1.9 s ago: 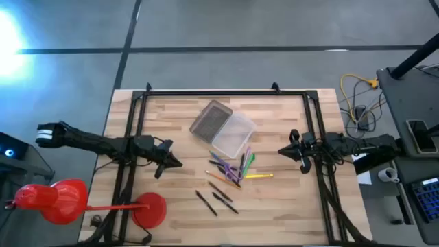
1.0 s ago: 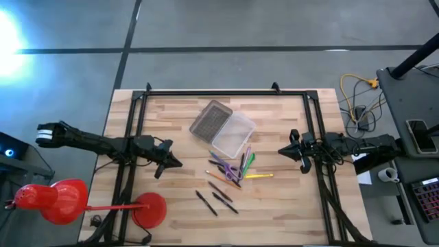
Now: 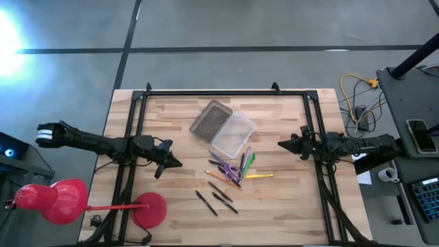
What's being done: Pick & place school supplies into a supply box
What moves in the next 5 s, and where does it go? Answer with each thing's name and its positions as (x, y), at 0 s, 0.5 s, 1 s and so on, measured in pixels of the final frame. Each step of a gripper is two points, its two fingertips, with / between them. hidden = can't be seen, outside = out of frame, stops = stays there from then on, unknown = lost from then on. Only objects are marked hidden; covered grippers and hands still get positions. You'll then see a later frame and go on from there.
yellow pencil: (259, 176) (259, 176) (259, 176) (259, 176) (259, 176) (259, 176) (259, 176) (256, 165) (253, 152) (250, 138) (245, 142)
robot's right gripper: (277, 143)/(277, 143) (286, 137)/(286, 137) (275, 164)/(275, 164) (269, 171)/(269, 171) (268, 184)/(269, 180) (261, 183)/(258, 174) (256, 180)/(256, 172) (257, 180)/(257, 179) (252, 158)/(252, 158) (240, 132)/(242, 133) (217, 130)/(222, 128)

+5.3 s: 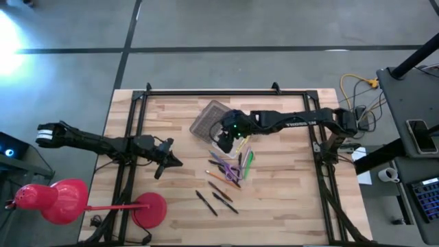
robot's left gripper: (182, 165)/(182, 165) (188, 155)/(188, 155) (194, 152)/(194, 152) (195, 163)/(195, 163) (195, 161)/(195, 161) (195, 161)/(195, 161) (196, 159)/(196, 159) (197, 164)/(197, 164) stops
robot's right gripper: (218, 136)/(222, 131) (241, 160)/(244, 155) (234, 170)/(238, 166) (232, 173)/(235, 170) (231, 169)/(236, 164) (230, 176)/(234, 171) (231, 169)/(236, 164) (229, 176)/(234, 171) (229, 176)/(234, 171) (231, 172)/(232, 171) (230, 165)/(231, 164)

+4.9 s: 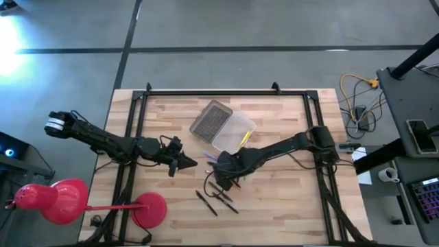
yellow pencil: (244, 142) (243, 142) (243, 143) (242, 143) (241, 144) (240, 144) (239, 145) (239, 147) (239, 151) stops
purple scissors: (222, 163) (224, 154) (227, 145) (230, 135) (230, 136) (229, 137) (229, 138) stops
robot's left gripper: (197, 164)/(197, 164) (198, 163)/(198, 163) (198, 163)/(198, 163) (198, 159)/(198, 159) (198, 159)/(198, 159) (198, 159)/(198, 159) (198, 157)/(198, 157) stops
robot's right gripper: (229, 170)/(230, 168) (252, 133)/(252, 131) (251, 123)/(250, 121) (242, 128)/(240, 126) (241, 130)/(239, 127) (242, 128)/(239, 122) (238, 133)/(236, 129) (237, 138)/(236, 134) (236, 120)/(236, 116) (234, 135)/(234, 131) (233, 135)/(233, 132)

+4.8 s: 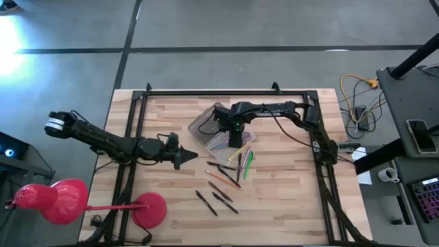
green pen: (248, 165) (248, 165) (248, 165) (248, 165) hidden hidden hidden hidden hidden hidden (229, 141)
robot's right gripper: (234, 137)/(234, 133) (231, 129)/(232, 126) (236, 144)/(235, 141) (254, 161)/(251, 157) (252, 166)/(248, 160) (250, 166)/(246, 163) (252, 164)/(250, 161) (258, 164)/(257, 163) (262, 164)/(262, 164) (238, 146)/(238, 146) (230, 144)/(229, 143)

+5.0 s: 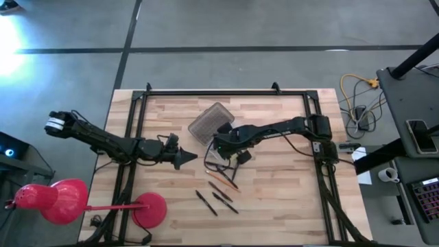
black pen: (219, 165) (219, 165) (219, 165) (219, 165) (219, 165) (219, 165) (219, 165) (211, 164) stops
black pen: (236, 167) (236, 167) (236, 167) (236, 167) (236, 167) (236, 167) (236, 167) (229, 164) stops
robot's right gripper: (230, 144)/(229, 143) (233, 144)/(230, 139) (251, 159)/(248, 154) (245, 163)/(242, 157) (242, 152)/(239, 145) (247, 160)/(243, 153) (247, 157)/(244, 151) (248, 156)/(247, 155) (251, 157)/(251, 157) (232, 139)/(232, 138) (226, 132)/(225, 131)

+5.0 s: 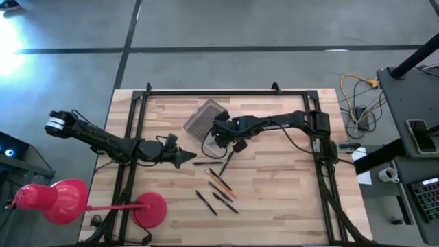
black pen: (208, 163) (208, 163) (208, 163) (208, 163) (208, 163) (208, 163) (209, 164) (225, 154) (227, 138) stops
robot's left gripper: (197, 155)/(197, 155) (197, 156)/(197, 156) (200, 155)/(200, 155) (202, 157)/(203, 162) (203, 166)/(203, 172) (205, 163)/(206, 168) (205, 163)/(205, 165) (219, 158)/(219, 159) (226, 134)/(226, 134) (221, 132)/(224, 134) (220, 143)/(224, 147)
robot's right gripper: (226, 132)/(225, 131) (228, 133)/(226, 128) (241, 133)/(242, 127) (262, 148)/(263, 143) (281, 157)/(283, 152) (286, 158)/(288, 153) (283, 156)/(286, 151) (282, 152)/(285, 147) (275, 154)/(278, 150) (266, 157)/(268, 153) (249, 174)/(249, 170)

